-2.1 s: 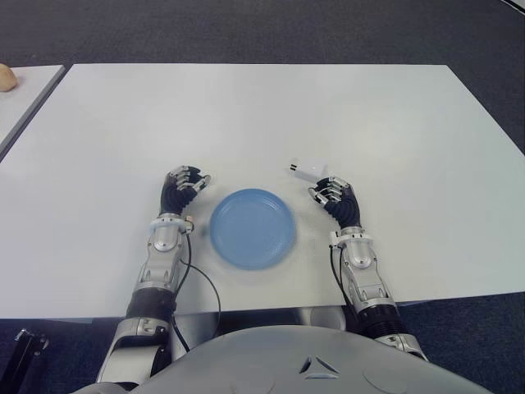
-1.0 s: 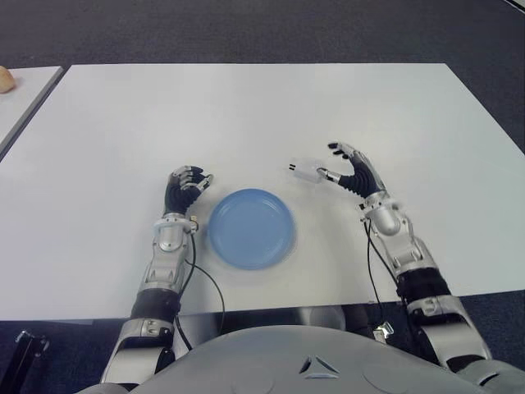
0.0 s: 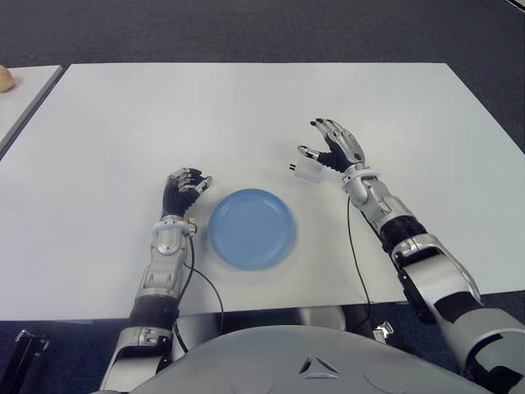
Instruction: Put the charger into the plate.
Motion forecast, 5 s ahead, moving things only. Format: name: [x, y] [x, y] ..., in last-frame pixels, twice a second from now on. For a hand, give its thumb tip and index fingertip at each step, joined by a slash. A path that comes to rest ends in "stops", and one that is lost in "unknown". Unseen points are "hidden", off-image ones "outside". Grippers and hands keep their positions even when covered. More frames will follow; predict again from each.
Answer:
white charger: [308, 170] [308, 170] [309, 170] [312, 171] [318, 176] [332, 181] [344, 184] stops
right robot hand: [298, 148]/[311, 123] [290, 160]/[300, 138] [289, 172]/[296, 151] [293, 177]/[298, 157] [296, 181]/[304, 161] [309, 182]/[321, 162] [321, 178]/[338, 158] [321, 164]/[339, 143] [327, 158]/[347, 135] [338, 155]/[361, 133] [341, 171]/[363, 153]

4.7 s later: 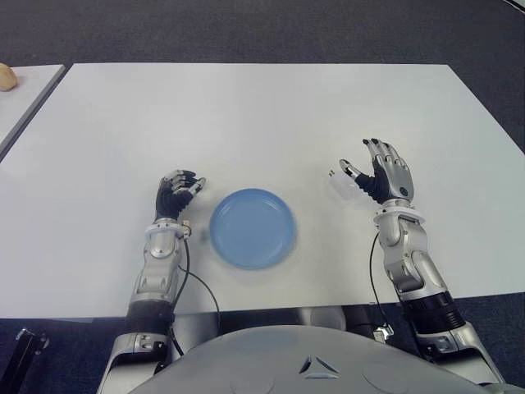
white charger: [345, 183] [345, 183] [346, 178] [345, 171] [338, 155] [335, 146] [335, 144] [335, 144] [335, 144] [329, 145] [305, 137]
right robot hand: [340, 161]/[363, 141] [341, 181]/[363, 164] [339, 183]/[359, 166] [336, 180]/[356, 163] [333, 177]/[355, 160] [331, 174]/[355, 158] [330, 173]/[355, 156] [329, 173]/[356, 155] [328, 173]/[355, 154] [316, 160]/[337, 144] [312, 155]/[330, 141]

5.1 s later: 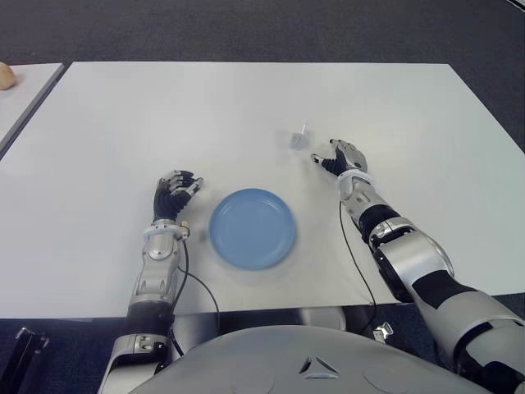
white charger: [299, 135] [291, 134] [291, 134] [291, 134] [291, 134] [291, 135] [273, 137] [267, 138] stops
right robot hand: [312, 155]/[330, 141] [309, 155]/[326, 138] [312, 158]/[325, 144] [306, 159]/[320, 149] [289, 156]/[305, 136] [272, 152]/[290, 124] [248, 163]/[258, 127] [240, 171]/[242, 132] [239, 177]/[236, 137] [240, 178]/[237, 138] [250, 173]/[250, 134]

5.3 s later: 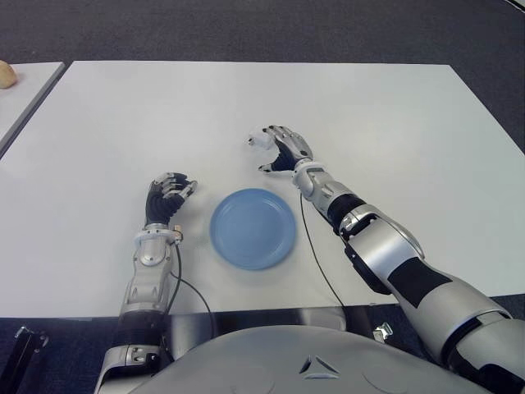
white charger: [262, 137] [262, 137] [262, 137] [262, 137] [262, 137] [262, 137] [262, 137] [262, 140] [259, 142] [263, 144] [271, 147]
left robot hand: [195, 181]/[186, 177] [196, 182]/[187, 178] [198, 182]/[189, 178] [199, 183]/[190, 179] [197, 186]/[188, 182] [195, 191]/[185, 187] [192, 196]/[182, 191] [186, 200]/[177, 196] [186, 198]/[176, 194] [188, 194]/[178, 189] [189, 189]/[180, 184]
right robot hand: [259, 168]/[262, 130] [275, 168]/[282, 134] [282, 160]/[291, 127] [275, 142]/[284, 102] [268, 129]/[276, 84] [264, 137]/[269, 94] [262, 159]/[260, 120] [262, 170]/[259, 139] [261, 170]/[258, 140] [268, 170]/[262, 140] [278, 176]/[272, 145]

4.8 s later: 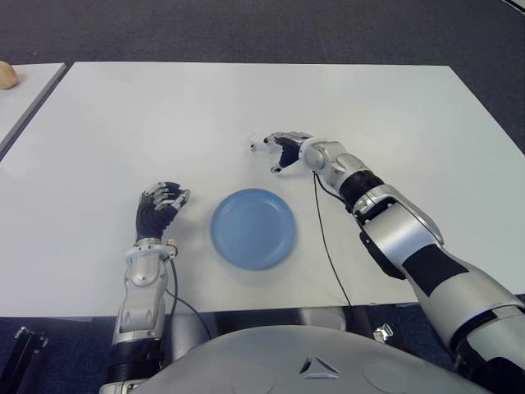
white charger: [265, 144] [281, 151] [296, 157] [304, 159] [304, 159] [304, 159] [304, 159] [304, 159] [304, 159] [304, 160] [305, 164]
left robot hand: [189, 191]/[180, 186] [189, 186]/[180, 181] [190, 182]/[181, 177] [189, 180]/[181, 175] [190, 178]/[181, 173] [191, 177]/[182, 172] [192, 176]/[183, 171] [192, 176]/[183, 171] [191, 178]/[182, 173] [189, 182]/[180, 177] [188, 183]/[179, 178]
right robot hand: [272, 171]/[265, 140] [287, 184]/[282, 152] [302, 198]/[299, 163] [310, 212]/[307, 172] [313, 232]/[310, 183] [305, 210]/[305, 165] [294, 179]/[299, 140] [290, 145]/[299, 118] [288, 150]/[295, 128] [284, 167]/[289, 147] [284, 173]/[288, 152]

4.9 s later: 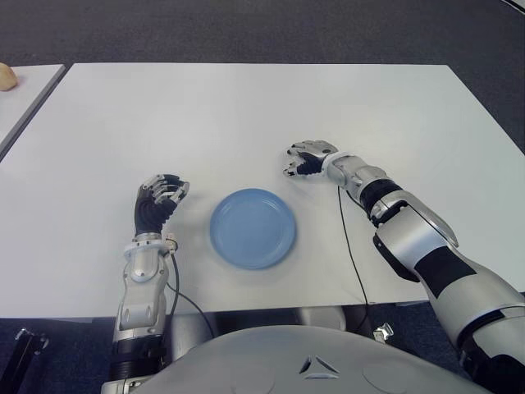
right robot hand: [284, 172]/[288, 152] [286, 175]/[288, 154] [285, 172]/[288, 152] [283, 165]/[291, 149] [291, 167]/[308, 149] [305, 167]/[321, 154] [310, 181]/[327, 170] [311, 182]/[328, 167] [310, 182]/[327, 164] [311, 174]/[326, 158] [313, 159]/[327, 145]

